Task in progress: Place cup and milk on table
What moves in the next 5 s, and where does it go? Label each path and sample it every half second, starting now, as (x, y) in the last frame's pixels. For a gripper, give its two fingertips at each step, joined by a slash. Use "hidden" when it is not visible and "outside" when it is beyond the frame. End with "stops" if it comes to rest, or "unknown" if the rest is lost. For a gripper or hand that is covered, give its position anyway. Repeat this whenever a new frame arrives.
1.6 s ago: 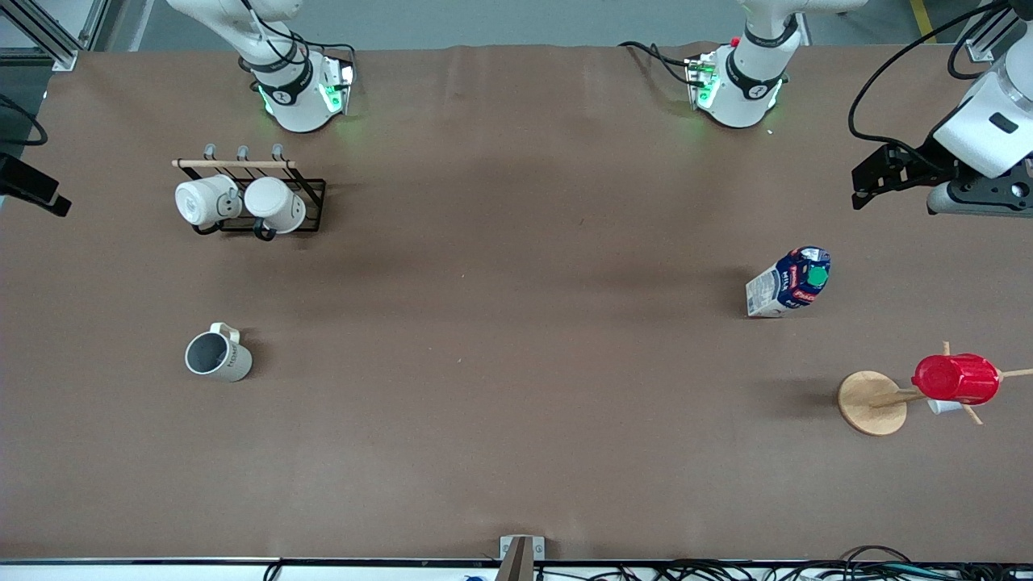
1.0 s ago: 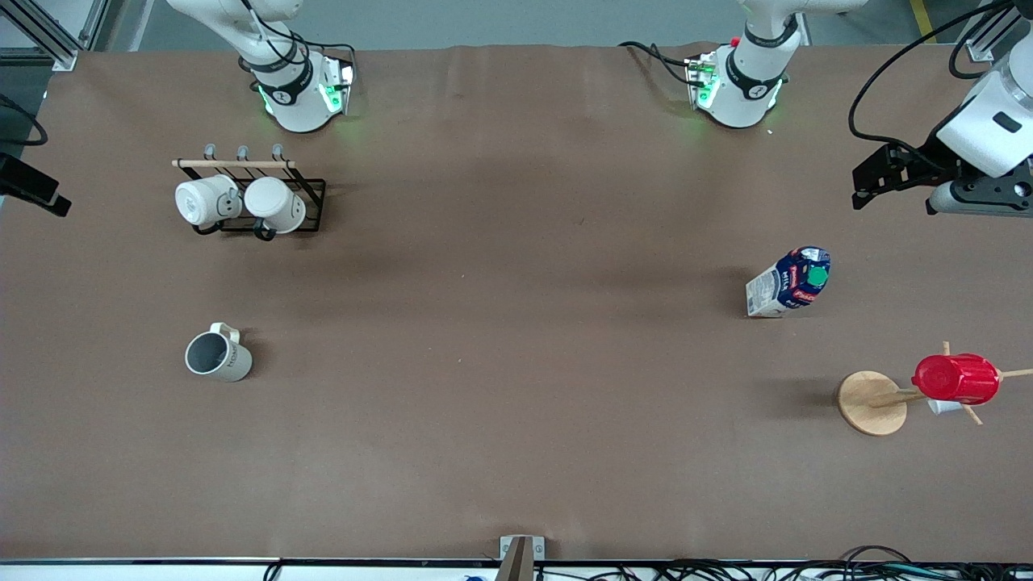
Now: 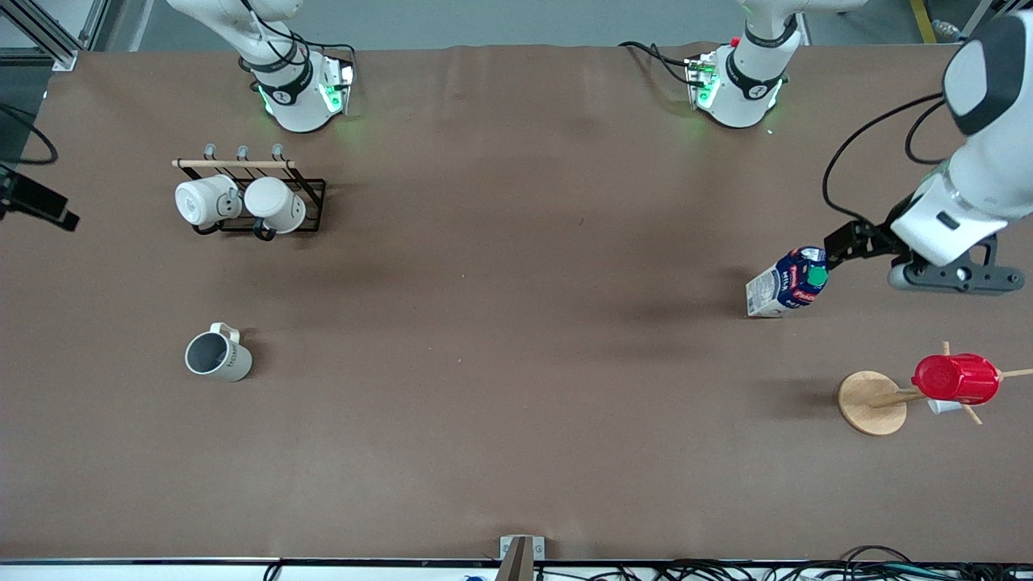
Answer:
grey mug: (218, 353) (218, 353) (218, 353) (214, 355) (210, 356) (220, 354) (329, 337) (409, 325) (439, 322) (468, 319) (475, 318)
blue and white milk carton: (788, 282) (788, 282) (788, 282) (788, 282) (788, 282) (788, 282) (788, 282) (789, 282) (792, 282) (795, 282) (735, 282)
robot's left gripper: (829, 264)/(890, 268) (801, 286)/(854, 289) (782, 284)/(831, 287) (784, 280)/(831, 283) (783, 280)/(830, 283) (784, 282)/(830, 284) (786, 285)/(828, 288) (797, 290)/(819, 291) (806, 289)/(812, 290) (791, 288)/(793, 289) (737, 290)/(738, 290)
robot's right gripper: (7, 214)/(73, 224) (90, 327)/(144, 333) (129, 361)/(177, 361) (164, 357)/(206, 356) (187, 357)/(204, 356) (183, 360)/(184, 360) (312, 344)/(314, 345) (403, 318)/(405, 319) (453, 318)/(455, 318) (439, 316)/(461, 319) (279, 314)/(330, 332)

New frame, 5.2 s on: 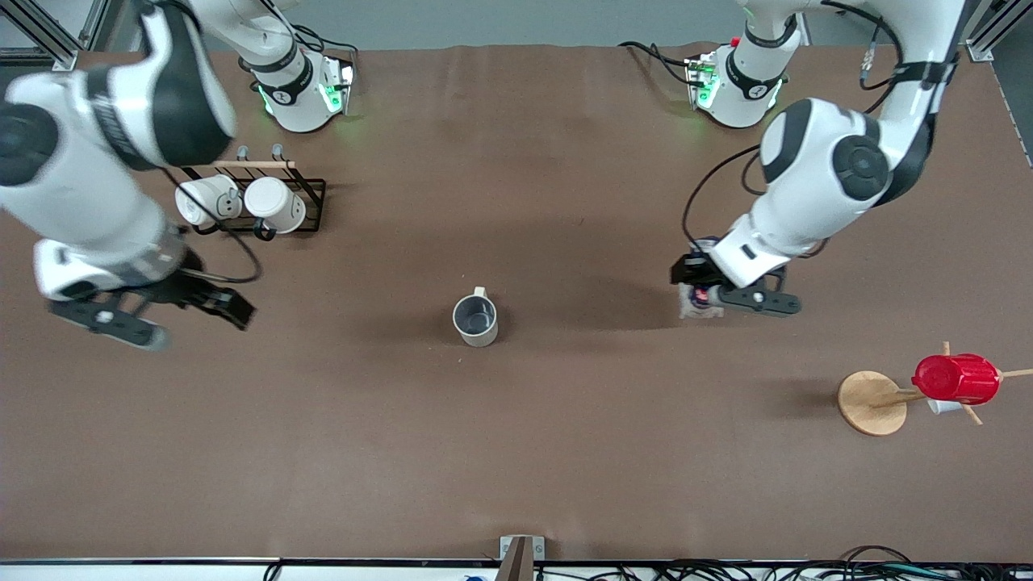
blue and white milk carton: (702, 282) (600, 284) (553, 290) (540, 297) (532, 302) (528, 303) stops
robot's left gripper: (693, 290)/(695, 290) (577, 282)/(579, 282) (543, 299)/(544, 299) (525, 302)/(526, 302) (522, 309)/(523, 309) (512, 307)/(516, 308) (506, 309)/(525, 313) (499, 312)/(543, 322) (564, 293)/(616, 304) (681, 287)/(741, 294) (792, 260)/(858, 266)
robot's right gripper: (189, 304)/(243, 324) (84, 256)/(143, 273) outside/(63, 228) outside/(65, 225) outside/(69, 227) (0, 216)/(70, 226) (17, 219)/(85, 228) stops

